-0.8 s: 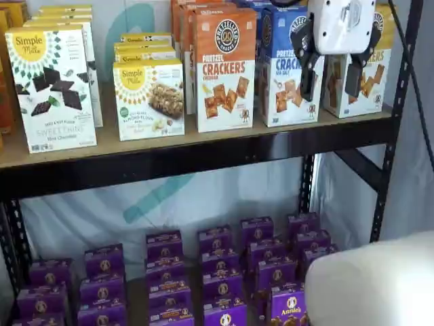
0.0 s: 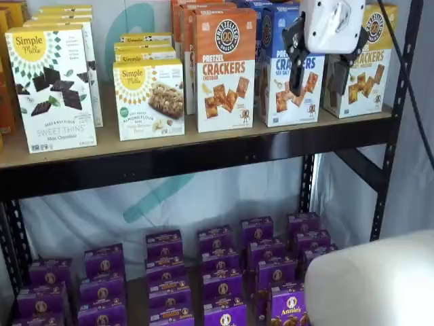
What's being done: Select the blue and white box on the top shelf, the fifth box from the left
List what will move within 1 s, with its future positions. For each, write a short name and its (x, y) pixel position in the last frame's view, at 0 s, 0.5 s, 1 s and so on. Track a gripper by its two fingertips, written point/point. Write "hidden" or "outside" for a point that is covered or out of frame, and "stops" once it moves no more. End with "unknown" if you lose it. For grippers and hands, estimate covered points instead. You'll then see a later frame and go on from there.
white gripper with black fingers: (296, 94)/(340, 93) (292, 78)/(336, 76) (292, 63)/(335, 61)

